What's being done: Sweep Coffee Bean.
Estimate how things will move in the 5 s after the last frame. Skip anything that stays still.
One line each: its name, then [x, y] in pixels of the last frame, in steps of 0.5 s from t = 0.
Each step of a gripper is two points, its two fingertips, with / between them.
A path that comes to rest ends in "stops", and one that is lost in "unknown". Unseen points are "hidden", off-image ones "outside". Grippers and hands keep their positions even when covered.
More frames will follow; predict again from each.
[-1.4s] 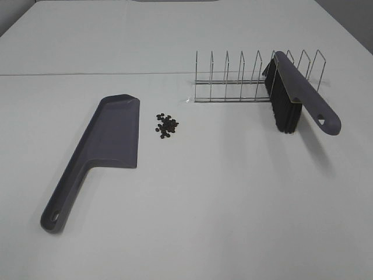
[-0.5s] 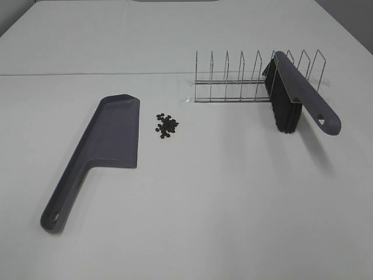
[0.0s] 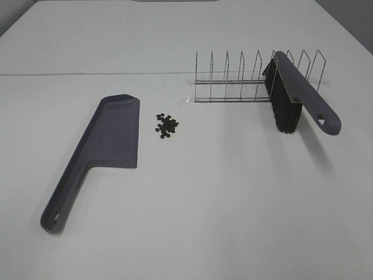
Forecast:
left gripper: outside outside outside outside outside outside outside outside [21, 164]/[56, 166] [40, 176]/[77, 179] [54, 180]/[84, 182]

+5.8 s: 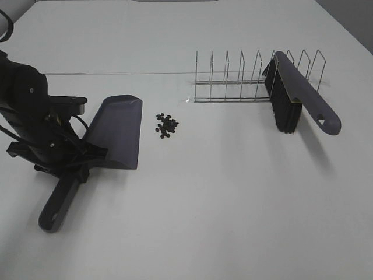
dark gray dustpan: [100, 152] [98, 134] [97, 120] [97, 120] [97, 120] [97, 120] [97, 120] [97, 120] [96, 120] [96, 124] [95, 140]
gray brush with black bristles: [296, 94] [296, 94] [296, 94] [296, 94] [296, 94] [296, 94] [297, 92] [308, 70] [319, 48] [323, 38] [299, 75]
left gripper: [65, 180]/[83, 183] [62, 163]/[81, 165] [60, 150]/[79, 153] [60, 150]/[79, 152] [60, 150]/[79, 152] [60, 150]/[79, 152] [60, 150]/[79, 152] [60, 150]/[79, 152] [60, 150]/[79, 153] [60, 153]/[79, 156] [58, 167]/[77, 170]
right gripper: outside outside outside outside [320, 66]/[359, 66] [292, 70]/[324, 71] [286, 84]/[316, 85] [295, 65]/[321, 65] [304, 46]/[326, 44] [306, 39]/[324, 36] [278, 78]/[295, 75]

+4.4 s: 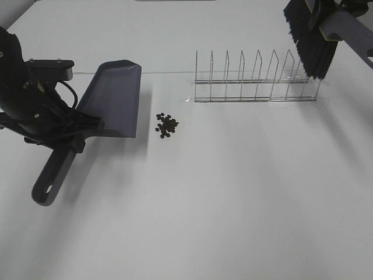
dark gray dustpan: [96, 121] [95, 137] [94, 153] [101, 155] [106, 156] [106, 156] [106, 156] [106, 156] [106, 156] [108, 141] [110, 129]
gray brush with black bristles: [328, 31] [303, 68] [279, 105] [248, 121] [212, 129] [164, 118] [167, 71] [225, 16] [305, 29] [333, 75] [325, 100]
pile of dark coffee beans: [167, 125] [167, 125] [167, 125] [167, 125] [156, 129] [115, 141] [106, 143] [106, 143] [106, 143] [108, 127] [109, 115]
left gripper: [60, 150]/[79, 153] [59, 164]/[78, 167] [57, 178]/[76, 181] [65, 181]/[83, 184] [70, 183]/[89, 187] [70, 183]/[89, 187] [70, 183]/[89, 187] [70, 183]/[89, 187] [70, 183]/[89, 187] [72, 169]/[92, 172] [74, 157]/[94, 161]
right gripper: [311, 31]/[330, 28] [283, 70]/[301, 67] [255, 109]/[272, 106] [228, 125]/[244, 121] [194, 134]/[211, 129] [146, 121]/[163, 117] [147, 73]/[165, 68] [197, 14]/[216, 9] [283, 32]/[305, 28] [317, 81]/[337, 78] [309, 105]/[327, 102]

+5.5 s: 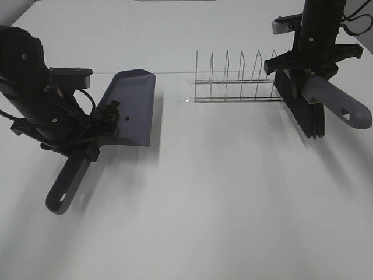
dark gray dustpan: [111, 129] [111, 129] [112, 129] [113, 128] [116, 126] [129, 137] [142, 154] stops
gray brush with black bristles: [313, 95] [307, 92] [301, 87] [295, 92] stops
pile of dark coffee beans: [110, 116] [110, 115] [111, 115] [112, 114] [115, 113] [127, 125] [139, 143] stops
left gripper: [74, 157]/[94, 161] [74, 157]/[94, 161] [74, 157]/[94, 160] [76, 157]/[96, 160] [80, 156]/[100, 159] [94, 167]/[113, 170] [106, 181]/[128, 184] [100, 176]/[128, 180] [70, 138]/[101, 145] [25, 93]/[48, 100] [0, 77]/[10, 83]
right gripper: [295, 99]/[312, 96] [292, 97]/[308, 95] [286, 88]/[303, 86] [282, 88]/[307, 85] [285, 72]/[318, 68] [292, 58]/[329, 52] [291, 59]/[329, 53] [292, 50]/[332, 45] [317, 57]/[355, 53] [339, 75]/[372, 71] outside

